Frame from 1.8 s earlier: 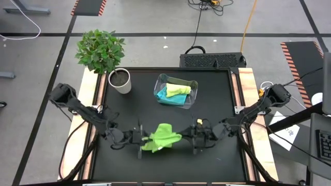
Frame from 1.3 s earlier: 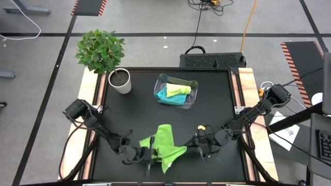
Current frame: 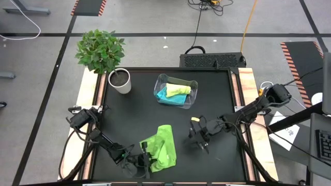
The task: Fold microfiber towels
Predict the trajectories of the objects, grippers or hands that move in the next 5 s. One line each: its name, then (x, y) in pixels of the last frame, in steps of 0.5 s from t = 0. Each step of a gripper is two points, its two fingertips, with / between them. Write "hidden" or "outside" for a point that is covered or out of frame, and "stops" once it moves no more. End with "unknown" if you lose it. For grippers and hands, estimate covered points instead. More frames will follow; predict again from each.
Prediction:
left gripper: (157, 159)/(157, 161) (162, 158)/(162, 159) (160, 157)/(162, 161) (160, 157)/(162, 162) (160, 158)/(161, 162) (160, 158)/(162, 162) (158, 159)/(160, 165) (157, 159)/(159, 164) (156, 154)/(157, 157) (156, 151)/(156, 152) (155, 149)/(155, 151)
right gripper: (185, 140)/(190, 145) (179, 134)/(185, 142) (170, 138)/(177, 144) (169, 139)/(176, 145) (168, 141)/(174, 147) (169, 145)/(174, 150) (168, 146)/(171, 148) (170, 146)/(172, 147) (170, 139)/(172, 140) (169, 133)/(170, 134) (167, 130)/(168, 131)

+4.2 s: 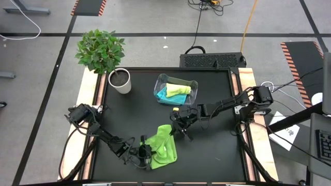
left gripper: (156, 151)/(156, 153) (155, 150)/(155, 152) (154, 149)/(154, 150) (154, 150)/(154, 152) (150, 143)/(151, 151) (150, 146)/(151, 154) (149, 146)/(150, 154) (150, 147)/(151, 155) (150, 148)/(151, 155) (150, 151)/(149, 158) (156, 150)/(155, 158)
right gripper: (170, 134)/(172, 135) (168, 131)/(170, 133) (166, 129)/(168, 130) (164, 122)/(167, 127) (164, 123)/(167, 129) (167, 132)/(170, 137) (167, 137)/(169, 142) (162, 140)/(164, 145) (156, 142)/(159, 147) (154, 130)/(157, 136) (158, 133)/(161, 138)

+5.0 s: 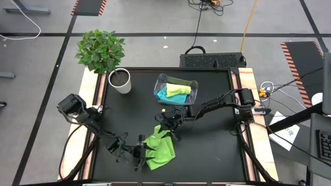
left gripper: (156, 150)/(155, 158) (159, 146)/(158, 153) (162, 142)/(162, 149) (154, 148)/(155, 153) (151, 146)/(153, 152) (154, 147)/(155, 154) (146, 146)/(147, 152) (143, 143)/(144, 148) (147, 141)/(149, 148) (151, 135)/(153, 142) (157, 134)/(158, 141)
right gripper: (158, 133)/(161, 138) (168, 134)/(171, 138) (177, 135)/(182, 137) (179, 135)/(184, 137) (180, 135)/(184, 138) (182, 136)/(185, 138) (180, 137)/(184, 140) (179, 138)/(183, 141) (176, 145)/(180, 148) (171, 152)/(175, 158) (170, 151)/(174, 157)

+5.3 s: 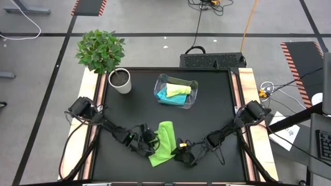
green microfiber towel: (162, 144) (164, 143) (165, 142) (166, 141) (165, 140) (167, 138) stops
left gripper: (158, 134)/(160, 140) (162, 133)/(162, 139) (164, 133)/(164, 138) (165, 134)/(164, 140) (165, 137)/(165, 139) (164, 139)/(163, 144) (160, 136)/(159, 141) (162, 138)/(162, 142) (165, 139)/(164, 144) stops
right gripper: (171, 154)/(174, 159) (170, 154)/(173, 159) (168, 149)/(172, 154) (170, 142)/(173, 146) (170, 132)/(172, 136) (168, 127)/(169, 131) (168, 127)/(169, 132) (166, 126)/(167, 131) (163, 125)/(165, 130) (163, 128)/(166, 133) (166, 133)/(168, 137)

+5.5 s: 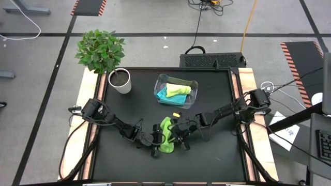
left gripper: (167, 136)/(165, 143) (162, 138)/(161, 145) (158, 142)/(157, 148) (159, 144)/(159, 148) (161, 145)/(161, 148) (163, 145)/(163, 148) (165, 145)/(165, 148) (165, 143)/(165, 146) (167, 134)/(166, 137) (167, 132)/(167, 135) (171, 135)/(171, 137)
right gripper: (169, 138)/(170, 142) (168, 136)/(169, 140) (168, 137)/(169, 140) (166, 140)/(168, 143) (166, 141)/(168, 144) (170, 141)/(171, 145) (173, 141)/(174, 146) (176, 139)/(178, 143) (176, 137)/(178, 139) (179, 135)/(180, 138) (176, 135)/(177, 137)

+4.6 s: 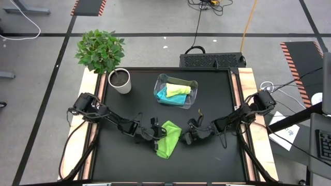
green microfiber towel: (168, 138) (170, 141) (170, 141) (170, 140) (171, 140) (171, 140) (171, 140) (170, 140) (170, 140) (170, 127) (170, 104)
left gripper: (168, 132)/(167, 135) (172, 135)/(172, 138) (171, 136)/(171, 138) (171, 136)/(171, 138) (171, 136)/(171, 138) (172, 136)/(172, 138) (171, 137)/(171, 140) (170, 139)/(170, 142) (169, 141)/(169, 144) (165, 142)/(165, 144) (161, 140)/(161, 142)
right gripper: (179, 135)/(180, 138) (175, 135)/(176, 136) (176, 138)/(177, 140) (180, 136)/(181, 137) (181, 135)/(182, 137) (179, 133)/(180, 135) (176, 132)/(177, 133) (174, 132)/(175, 134) (172, 133)/(173, 134) (173, 121)/(174, 122) (174, 99)/(175, 101)

